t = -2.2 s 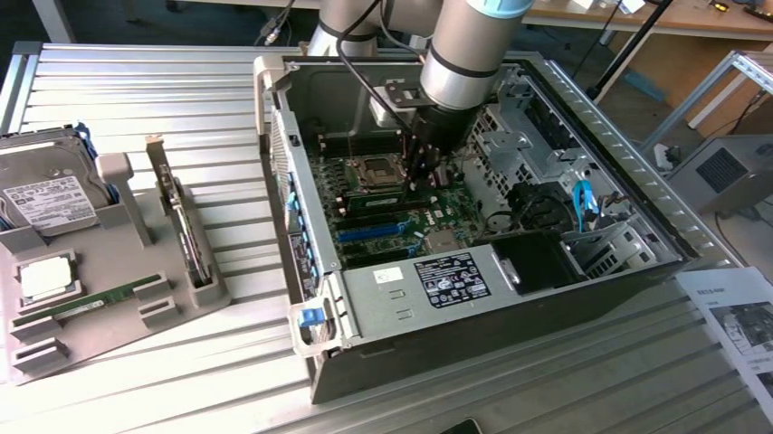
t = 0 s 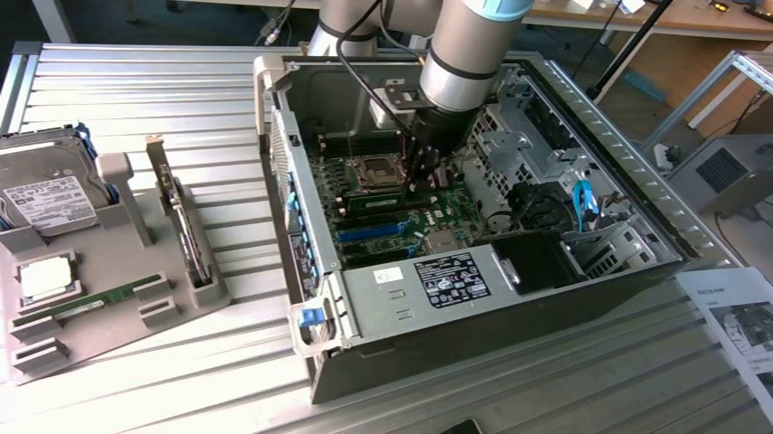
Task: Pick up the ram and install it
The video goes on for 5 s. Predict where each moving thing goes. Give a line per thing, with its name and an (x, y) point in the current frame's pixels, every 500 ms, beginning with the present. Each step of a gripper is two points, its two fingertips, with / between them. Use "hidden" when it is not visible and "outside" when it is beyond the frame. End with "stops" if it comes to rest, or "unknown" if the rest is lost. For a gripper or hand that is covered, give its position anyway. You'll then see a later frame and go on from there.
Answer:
gripper: (412, 193)/(413, 194) (412, 194)/(413, 194) (409, 187)/(416, 201) (409, 187)/(416, 201) (411, 183)/(417, 198) (414, 174)/(421, 189) (416, 168)/(423, 183) (420, 158)/(427, 173) (425, 144)/(432, 160) (430, 131)/(438, 146) (430, 130)/(438, 145)

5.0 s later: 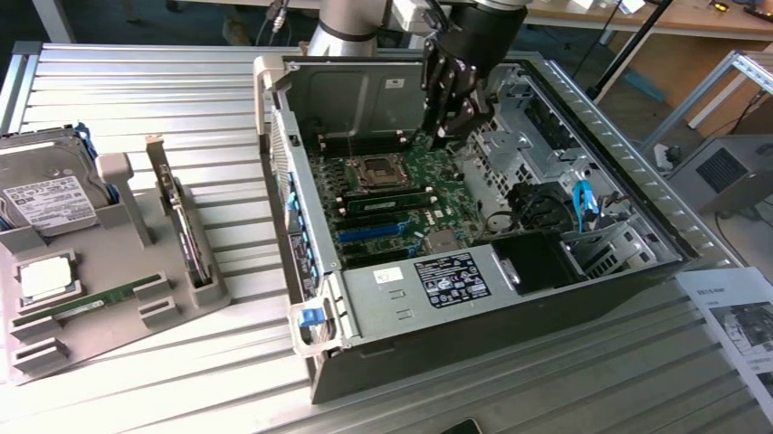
gripper: (430, 130)/(438, 145) (431, 126)/(440, 141) (432, 125)/(440, 141) (431, 125)/(440, 141) (431, 125)/(440, 141) (433, 130)/(438, 137) (435, 133)/(436, 133) (435, 133)/(436, 133) (436, 133)/(436, 133) (447, 132)/(448, 132) (453, 131)/(454, 132)

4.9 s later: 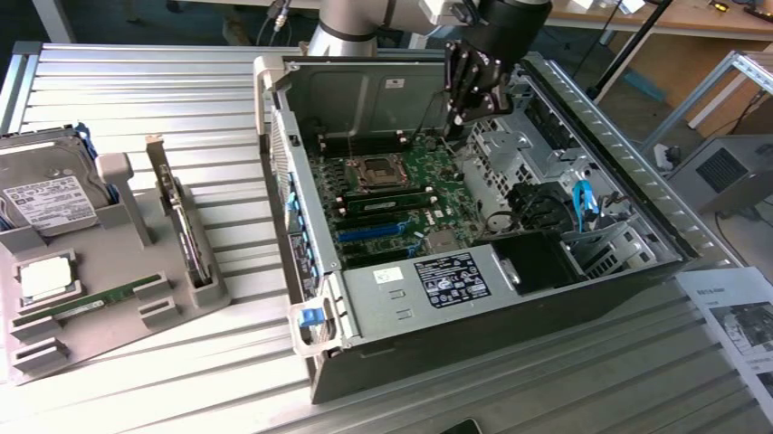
gripper: (452, 131)/(453, 132) (455, 131)/(455, 132) (454, 133)/(454, 133) (452, 137)/(452, 137) (451, 140)/(451, 140) (450, 142)/(450, 142) (449, 145)/(449, 145) (448, 147)/(448, 147) (447, 149)/(447, 149) stops

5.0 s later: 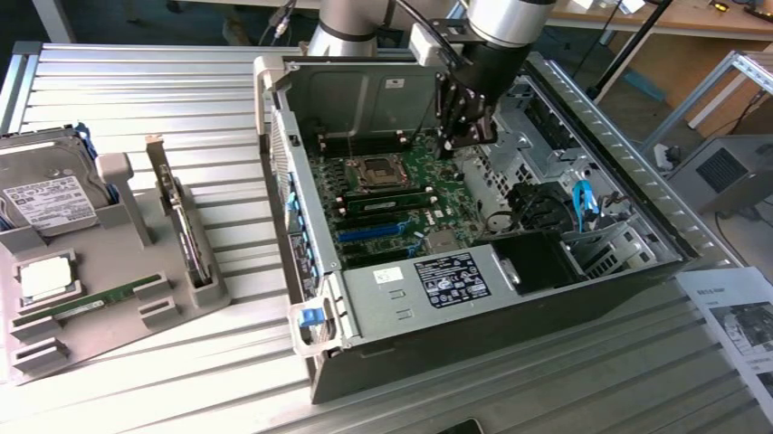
gripper: (445, 154)/(445, 154) (444, 157)/(444, 157) (442, 159)/(443, 160) (441, 162)/(442, 162) (440, 165)/(440, 165) (439, 167)/(439, 167) (438, 170)/(438, 171) (437, 173)/(437, 173) (436, 175)/(436, 175) stops

